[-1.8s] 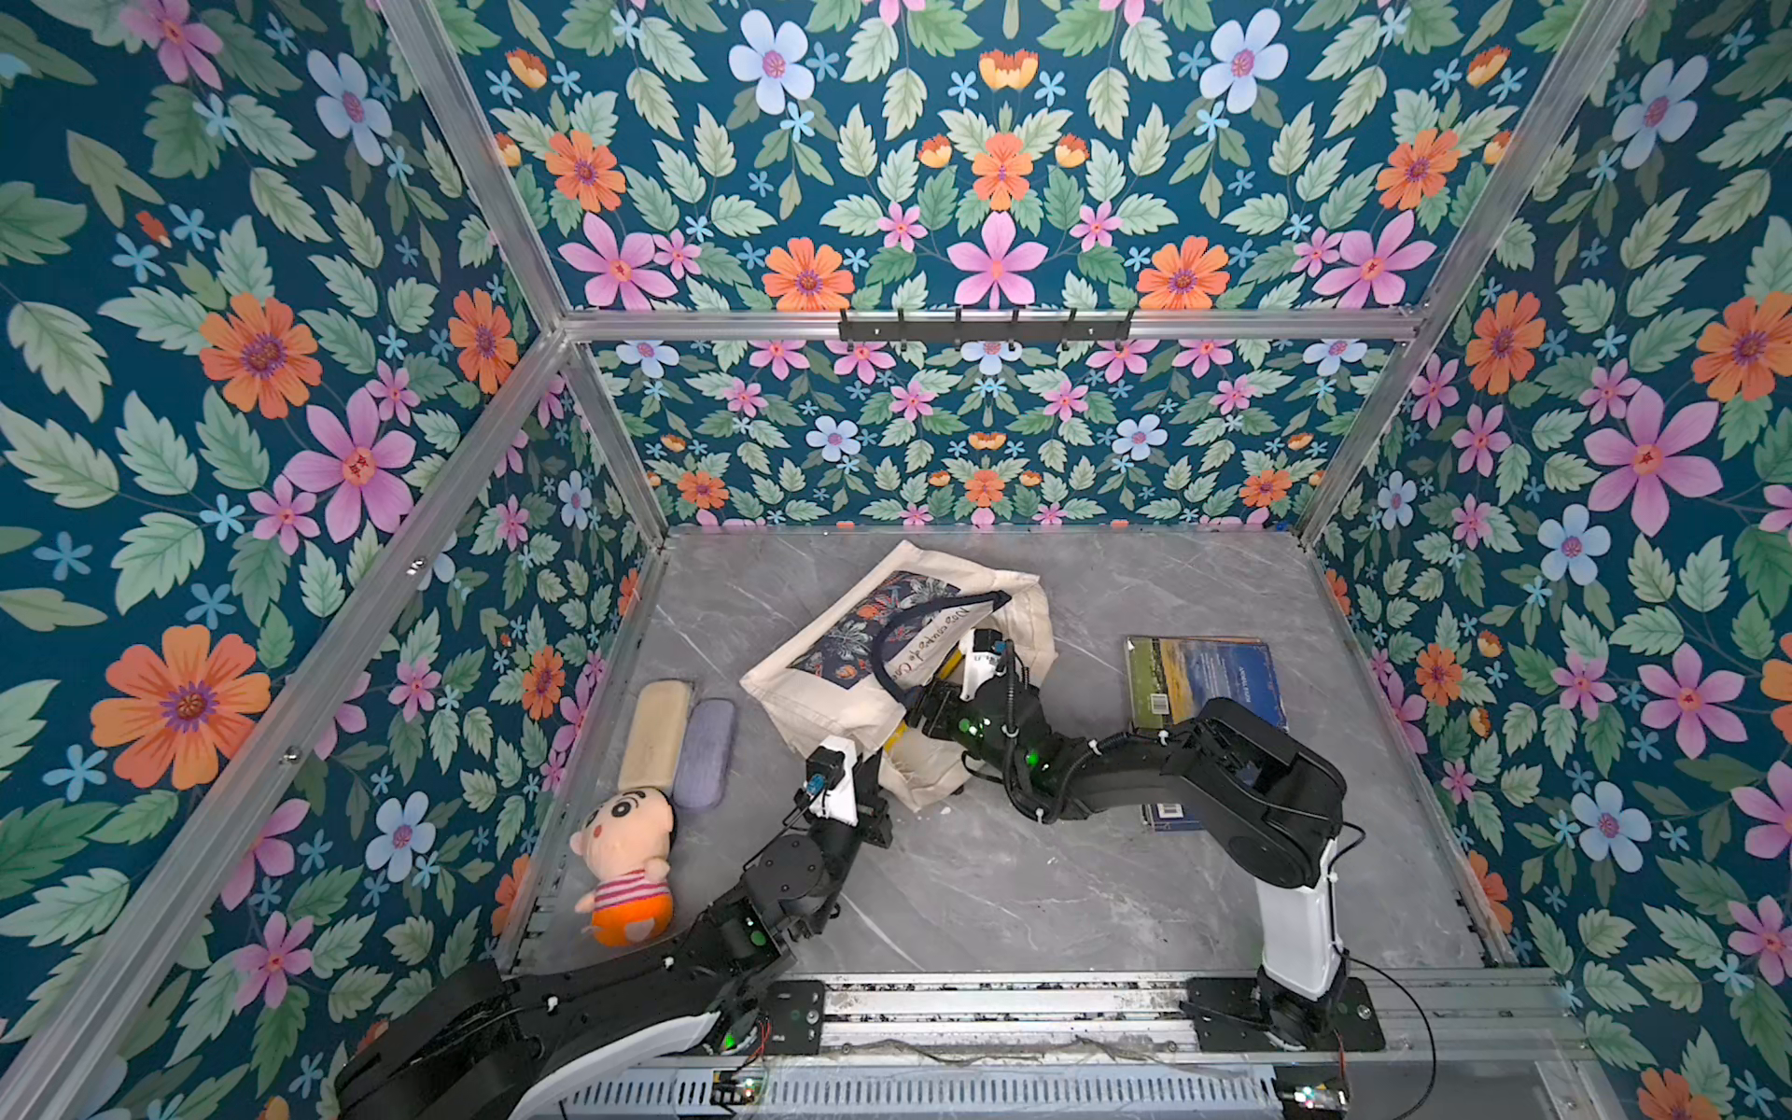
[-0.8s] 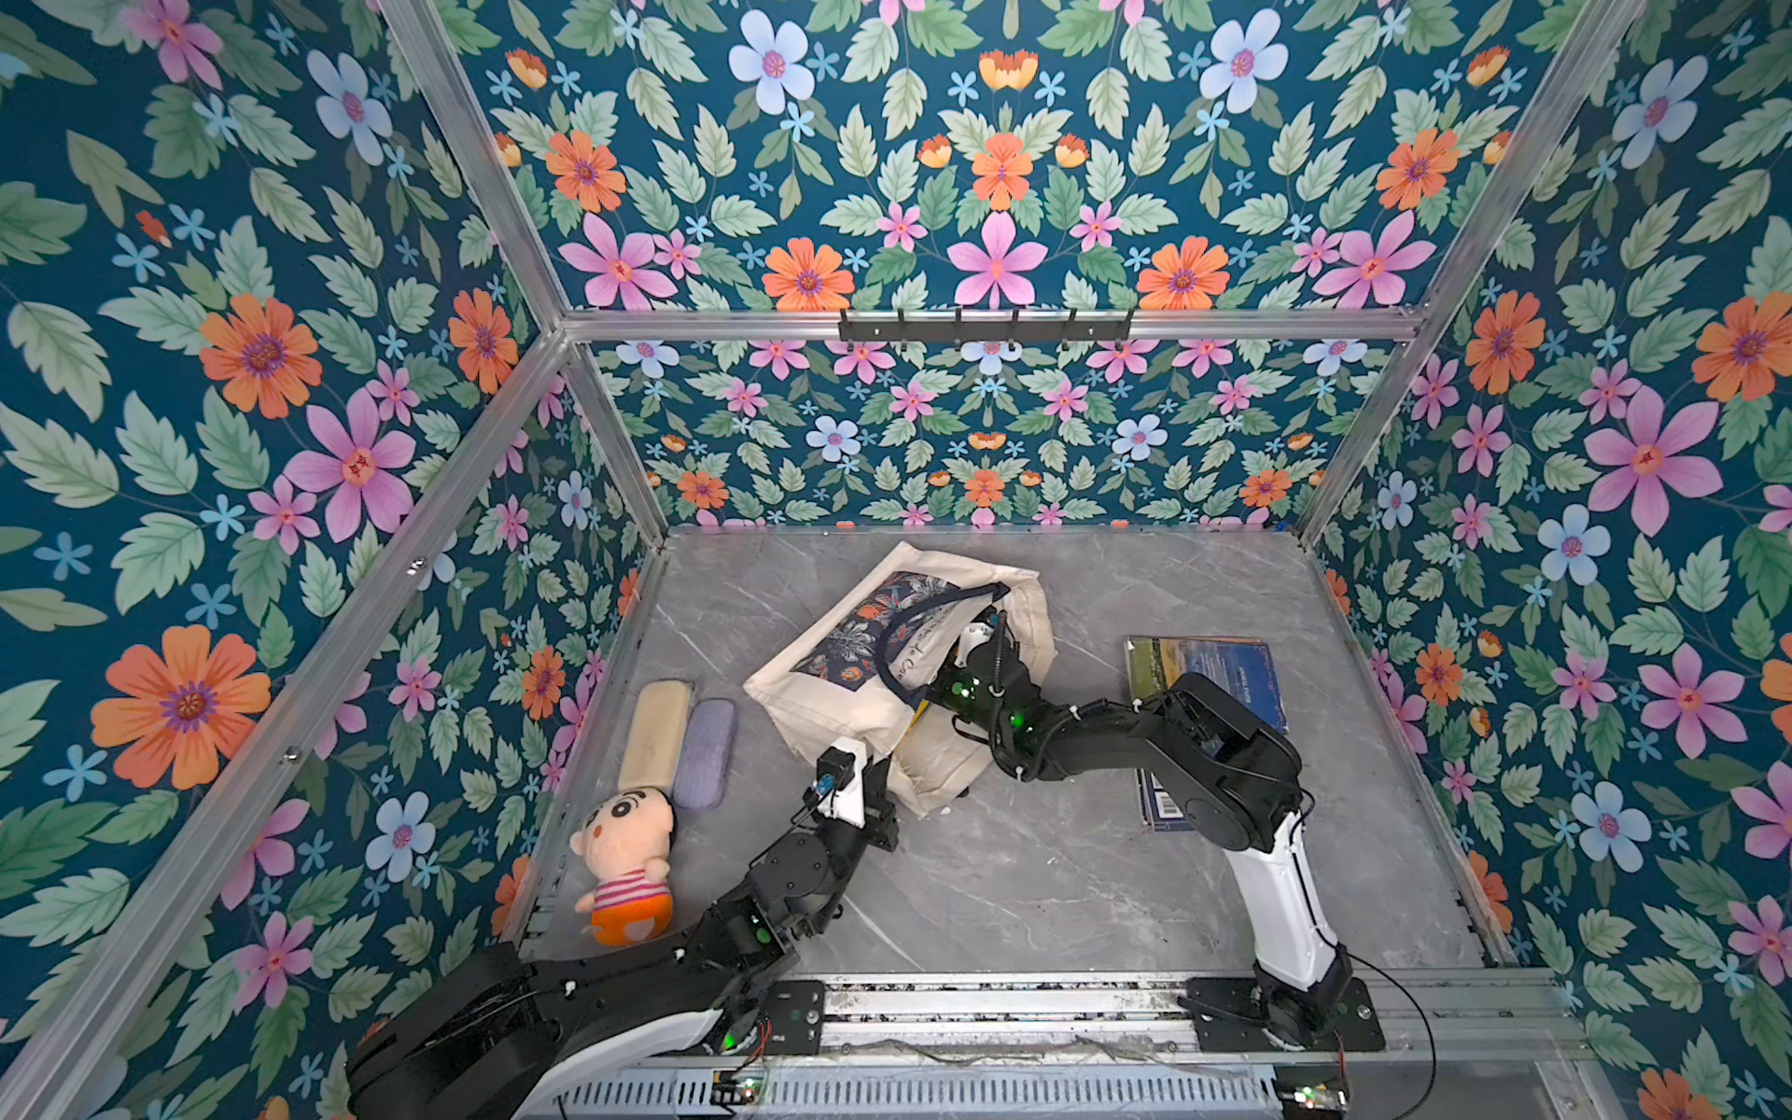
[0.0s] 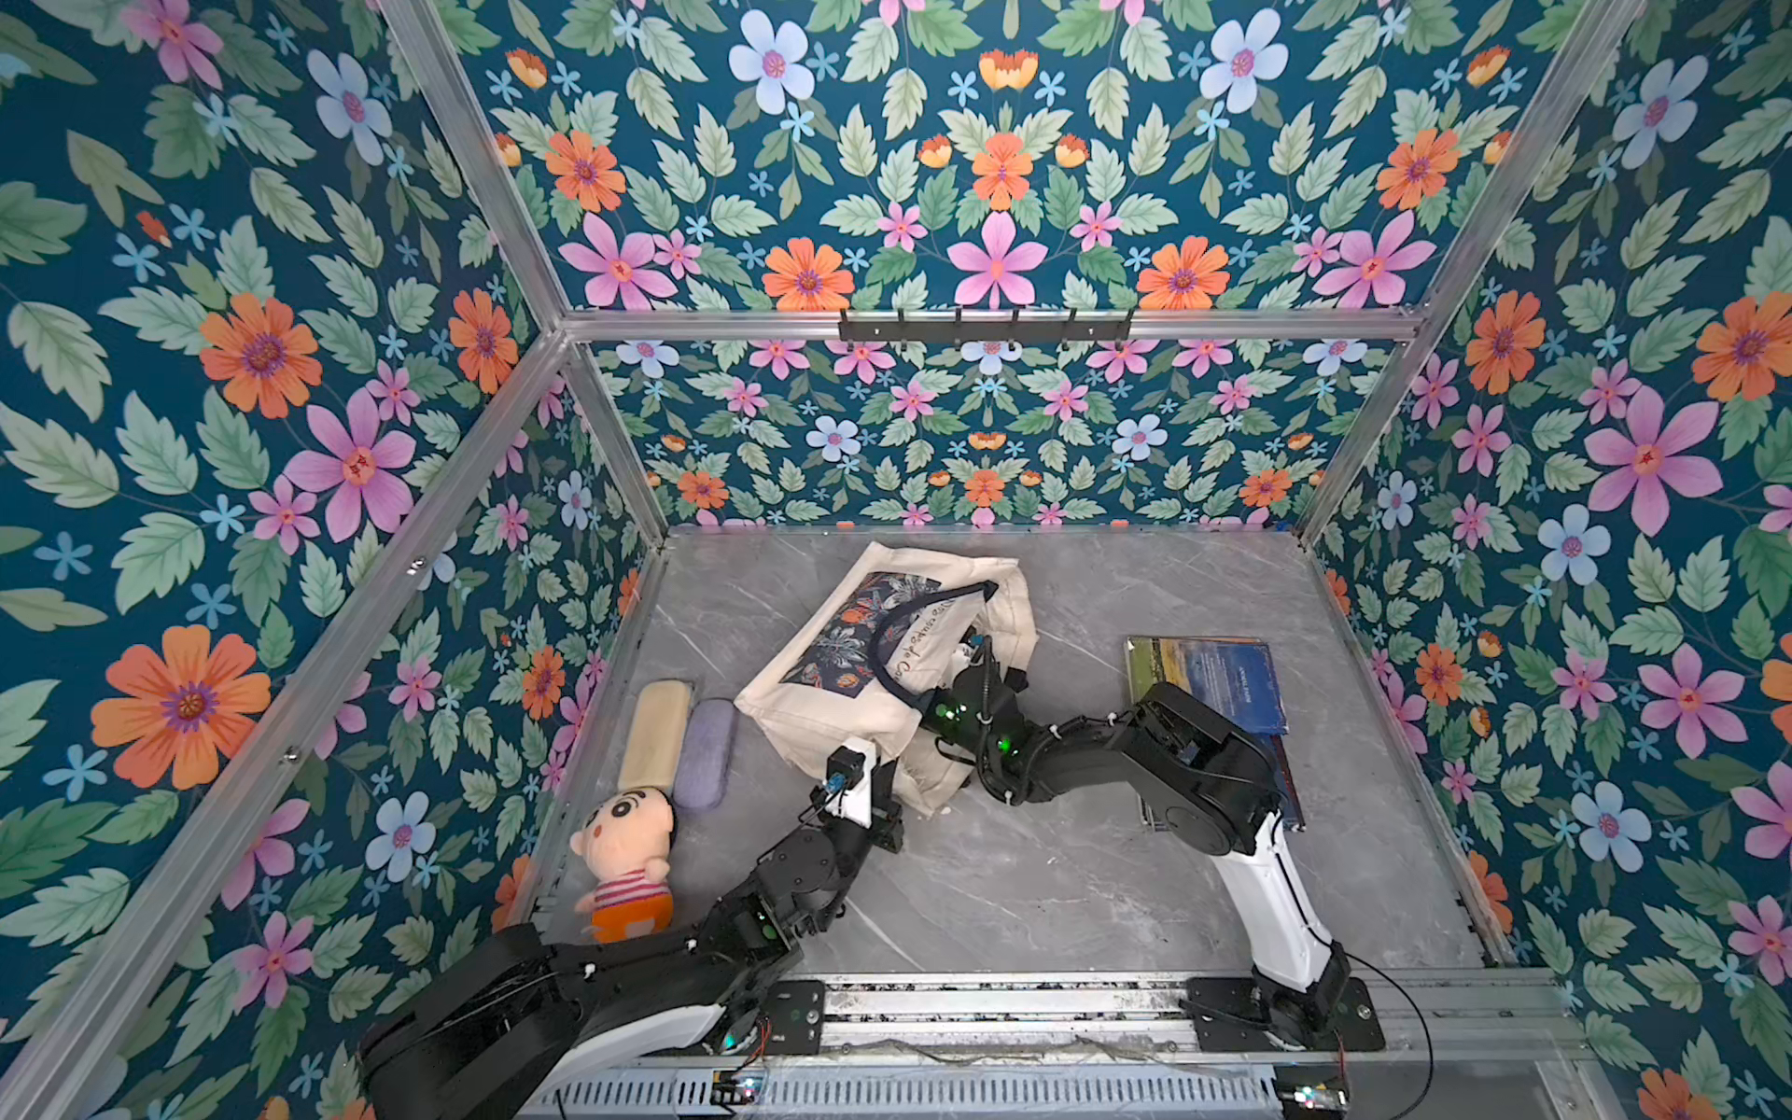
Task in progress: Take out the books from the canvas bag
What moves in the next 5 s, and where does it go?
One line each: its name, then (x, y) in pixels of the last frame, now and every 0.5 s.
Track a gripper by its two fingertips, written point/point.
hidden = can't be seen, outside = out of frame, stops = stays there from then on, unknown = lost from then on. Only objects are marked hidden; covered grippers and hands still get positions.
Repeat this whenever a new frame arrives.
left gripper: (882, 756)/(893, 759) (882, 756)/(893, 759) (876, 754)/(888, 757) (857, 750)/(868, 753) (837, 749)/(848, 752) stops
right gripper: (907, 708)/(927, 680) (909, 705)/(929, 677) (906, 704)/(926, 676) (906, 717)/(928, 698) (908, 728)/(932, 719) (891, 714)/(917, 696) (878, 702)/(905, 677) (884, 698)/(906, 676) (891, 693)/(907, 675) (902, 694)/(913, 681) (907, 697)/(918, 685)

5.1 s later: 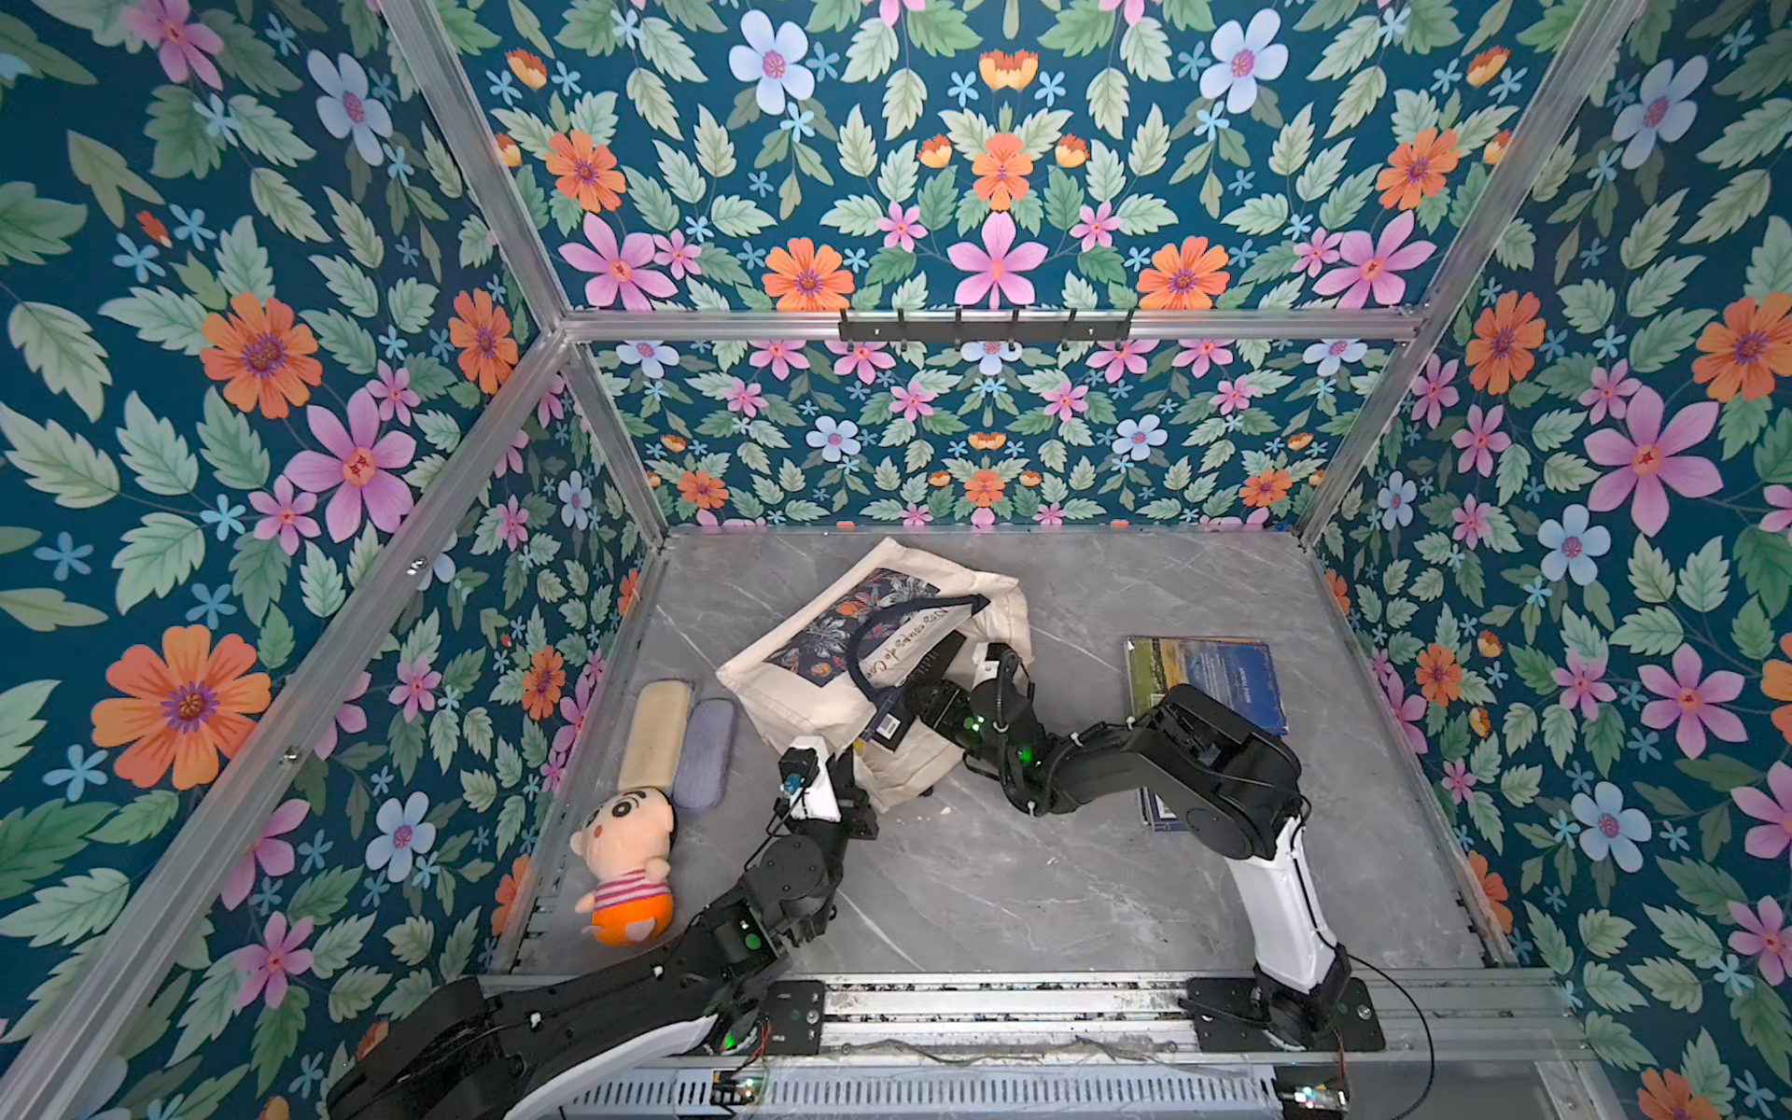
black book: (893, 675) (896, 678) (902, 682) (908, 686) (913, 688) (929, 692) (951, 696) (992, 682) (1116, 680) (1240, 722) (1240, 753)
right gripper: (907, 697)/(918, 686) (904, 697)/(916, 686) (911, 703)/(922, 692) (918, 709)/(930, 698) (932, 713)/(944, 701) (955, 719)/(966, 708) (980, 724)/(991, 713) (1022, 720)/(1033, 709) (1127, 734)/(1140, 726) (1235, 781)/(1249, 778) (1235, 804)/(1249, 801)

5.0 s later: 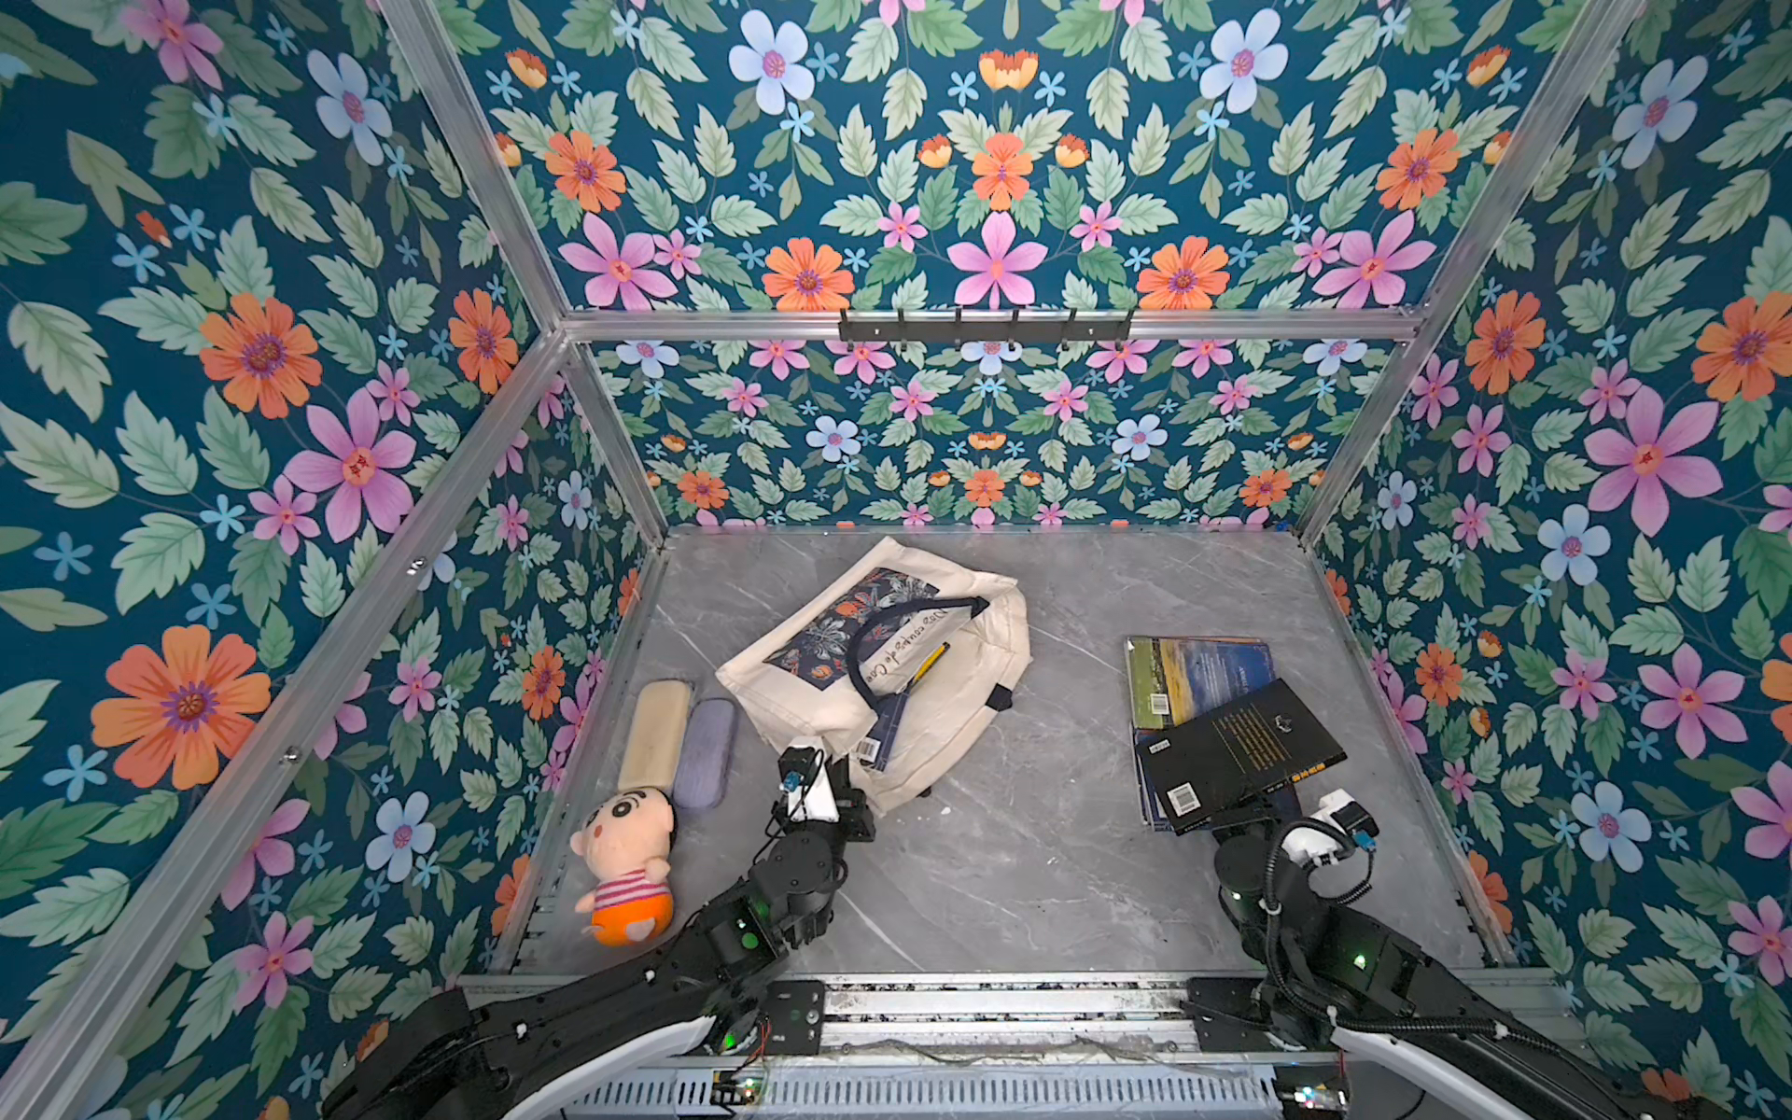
black book: (1240, 753) (1232, 773) (1226, 777) (1220, 780) (1206, 774) stops
left gripper: (834, 748)/(846, 750) (834, 748)/(846, 750) (836, 748)/(847, 750) (837, 748)/(848, 750) (837, 748)/(848, 750) (836, 748)/(847, 750) (836, 748)/(847, 750) (843, 750)/(854, 753) (862, 753)/(874, 756) stops
right gripper: (1235, 804)/(1249, 801) (1210, 818)/(1224, 812) (1210, 816)/(1224, 811) (1208, 814)/(1222, 808) (1184, 806)/(1212, 788) (1146, 768)/(1183, 749) (1043, 721)/(1074, 724) (921, 706)/(946, 728) (896, 725)/(916, 711) stops

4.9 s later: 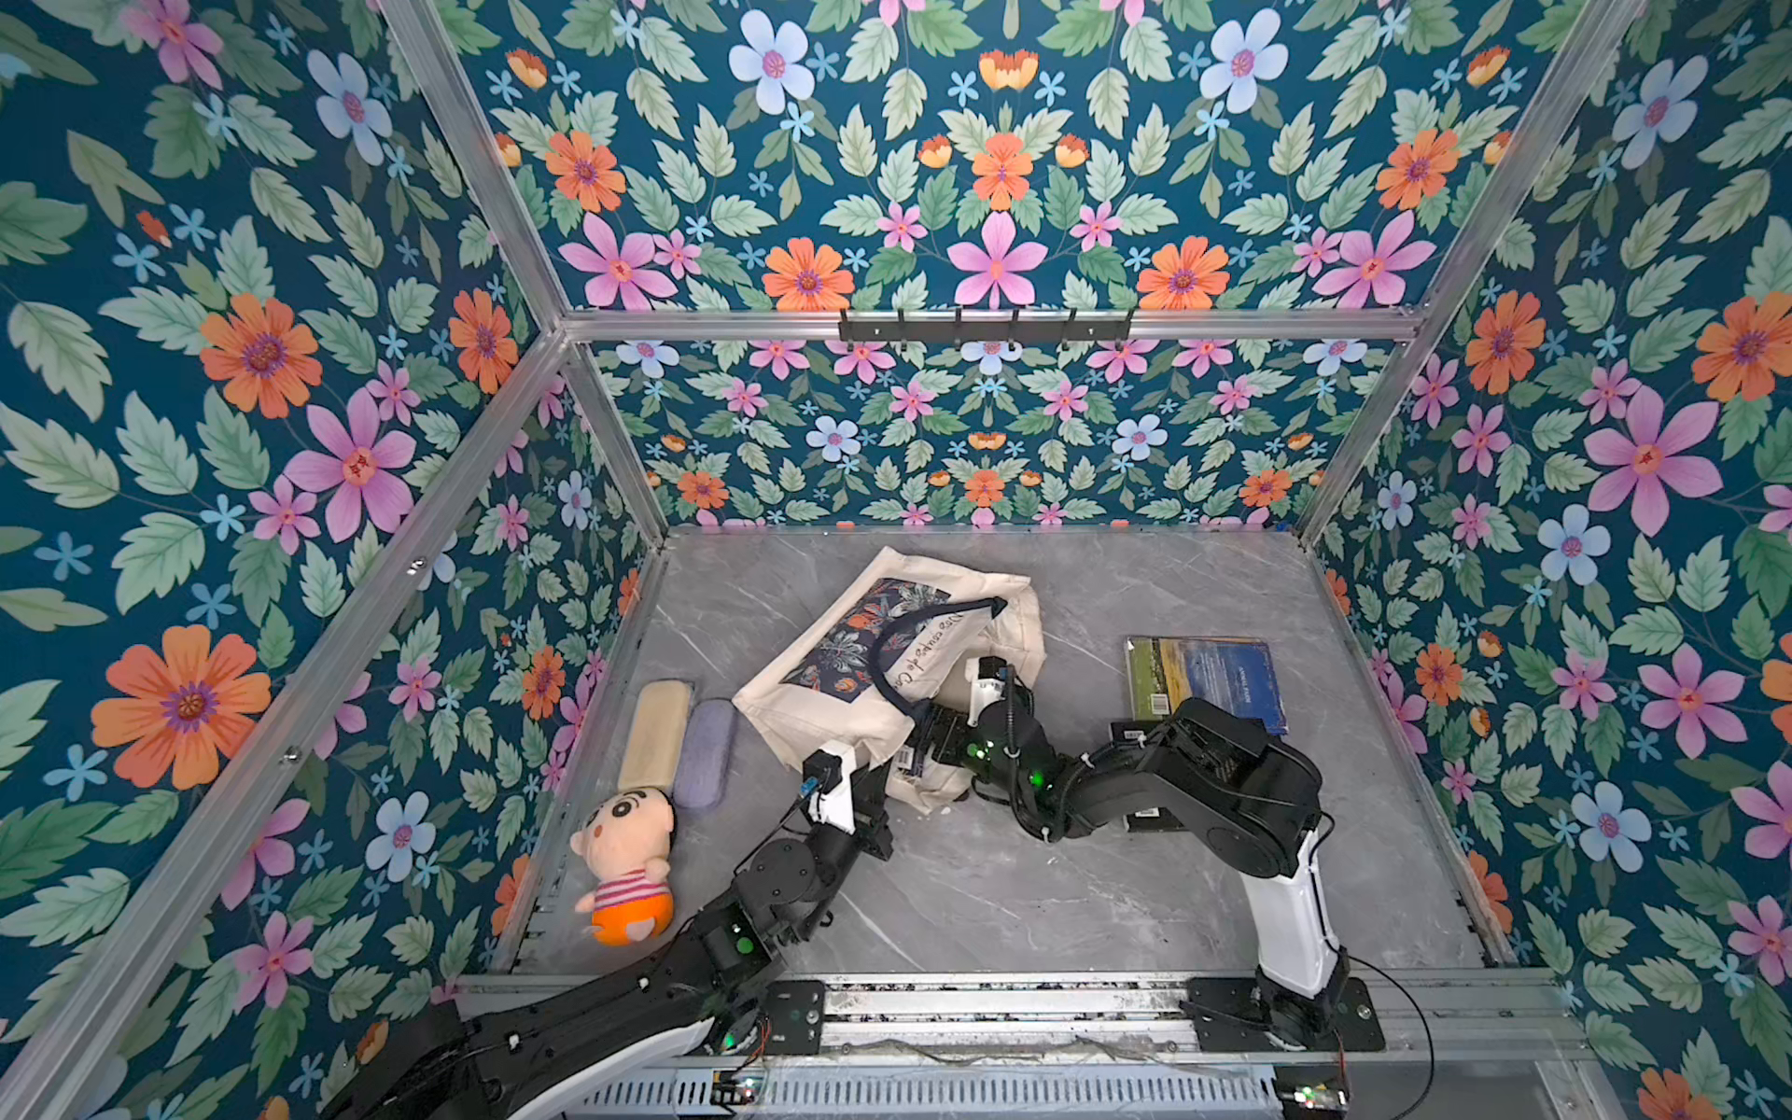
navy blue book: (902, 694) (902, 694) (902, 694) (902, 694) (902, 694) (936, 692) (970, 689) (1064, 655) (1169, 664) (1230, 670) (1223, 674)
left gripper: (874, 756)/(885, 759) (876, 759)/(888, 762) (879, 762)/(890, 764) (882, 762)/(893, 764) (882, 762)/(893, 764) (860, 758)/(872, 761) (839, 754)/(850, 757) stops
right gripper: (907, 725)/(927, 706) (910, 725)/(927, 706) (913, 725)/(927, 708) (913, 728)/(924, 714) (910, 731)/(921, 720) (947, 718)/(957, 718) (984, 705)/(992, 717) (1075, 678)/(1081, 692) (1157, 697)/(1168, 699) (1202, 706)/(1216, 701) (1188, 703)/(1202, 696)

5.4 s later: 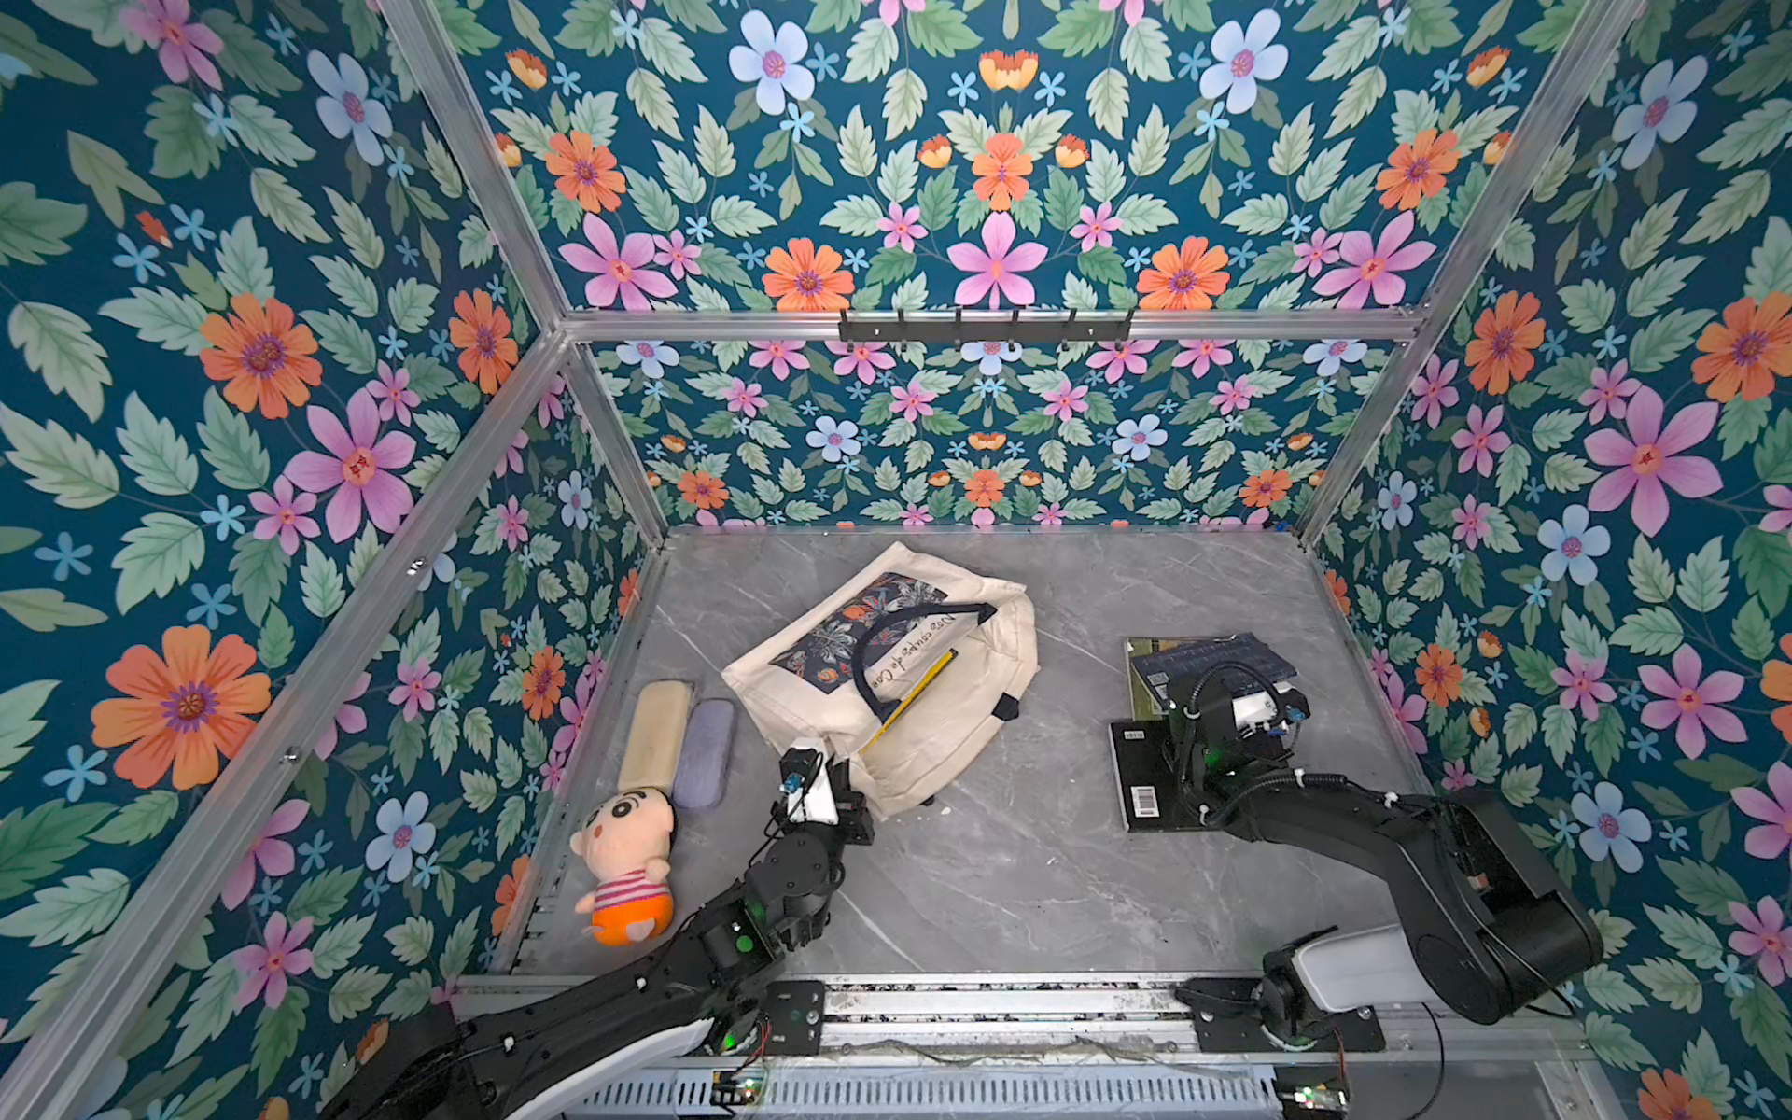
left gripper: (834, 753)/(846, 756) (834, 753)/(846, 756) (834, 753)/(846, 756) (837, 753)/(848, 756) (835, 753)/(847, 756) (817, 748)/(851, 746) (784, 739)/(860, 728) (809, 694)/(882, 697) (918, 627)/(983, 647) (945, 619)/(997, 638) (961, 609)/(992, 624)
right gripper: (1176, 703)/(1190, 694) (1173, 697)/(1187, 689) (1154, 678)/(1182, 686) (1176, 689)/(1204, 683) (1086, 668)/(1109, 695) (1037, 664)/(1053, 707) (1022, 675)/(1033, 720) (1030, 678)/(1039, 728) (1078, 700)/(1084, 753) (1092, 700)/(1098, 757) (1101, 700)/(1106, 759)

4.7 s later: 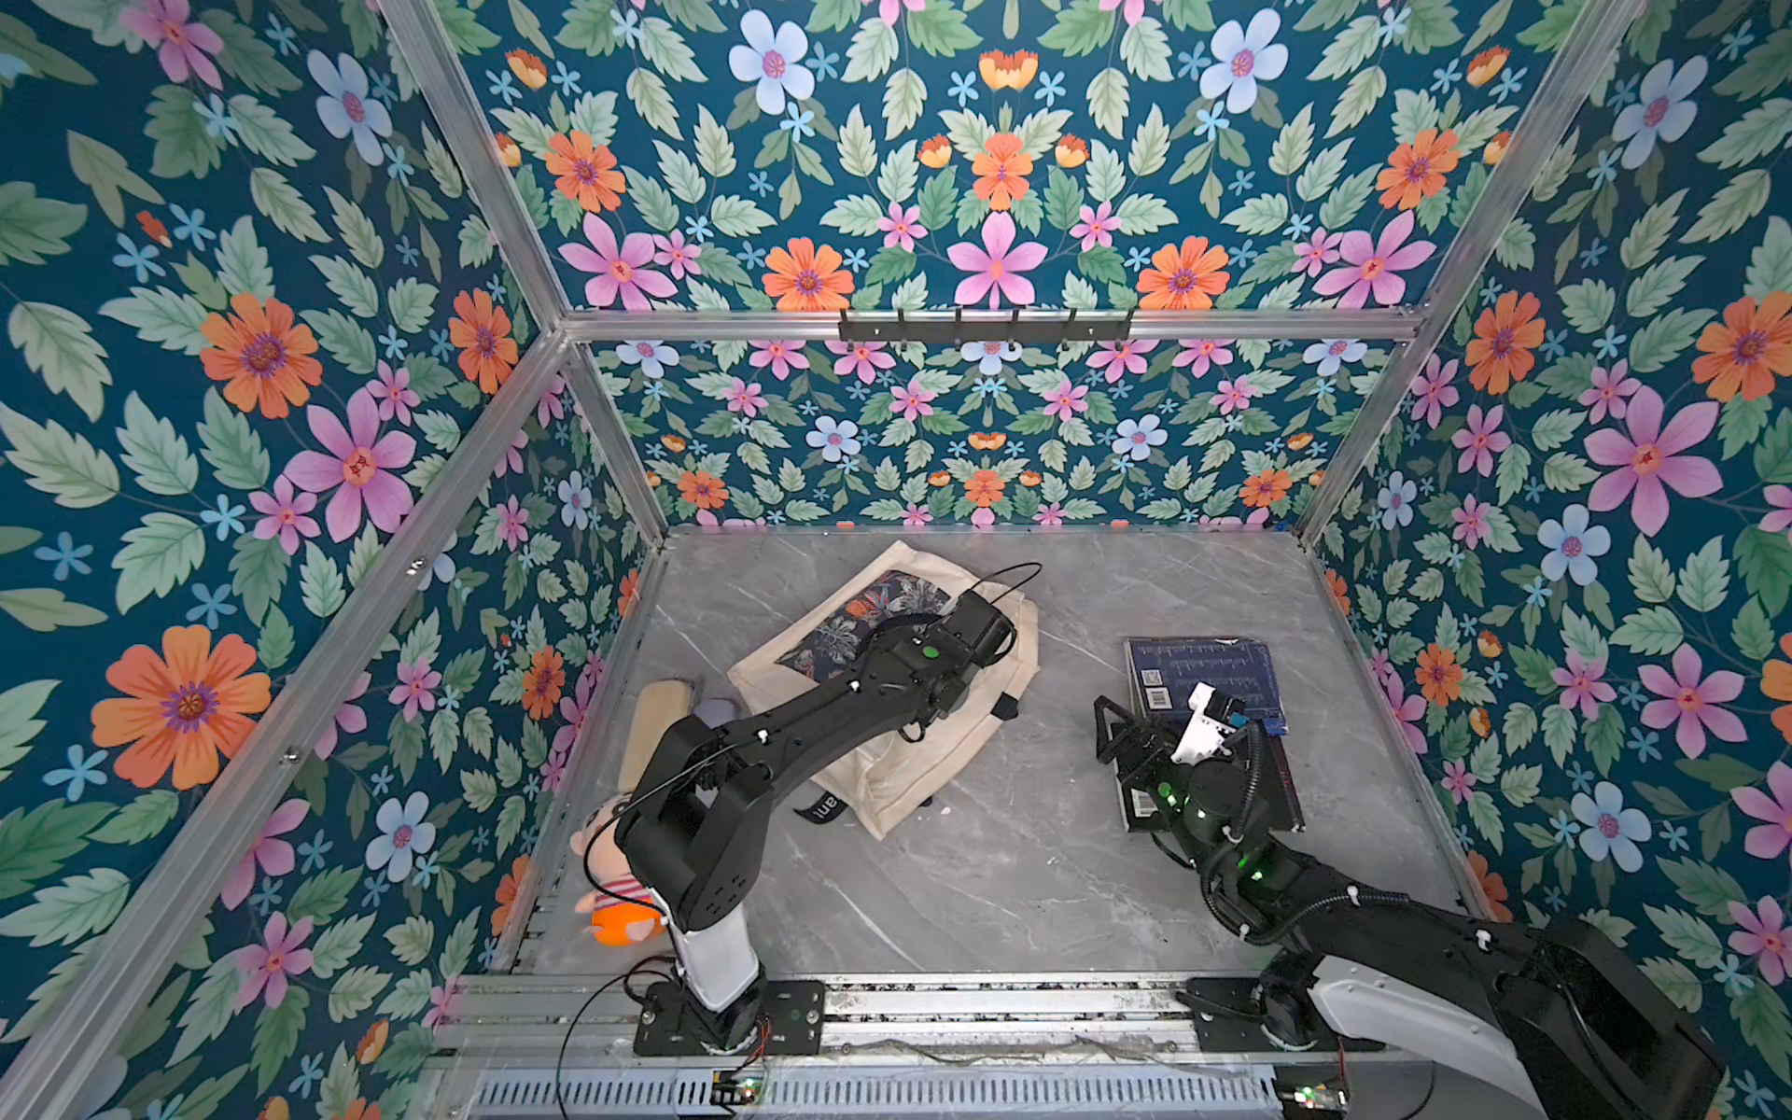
cream canvas tote bag: (890, 680) (893, 683) (941, 692) (952, 689) (955, 697) (955, 703) (951, 706) (946, 707) (942, 698) (939, 682) (938, 672)
left gripper: (952, 616)/(1000, 636) (969, 602)/(986, 613) (1005, 616)/(1019, 624) (1014, 602)/(1028, 610) (1016, 608)/(1030, 616) stops
right gripper: (1098, 700)/(1103, 759) (1103, 700)/(1109, 759) (1064, 720)/(1072, 781) (966, 750)/(974, 812) (946, 745)/(932, 795) (956, 729)/(940, 767) (964, 714)/(945, 748) (968, 705)/(948, 739) (969, 701)/(951, 731) (969, 699)/(953, 722) (969, 697)/(955, 717)

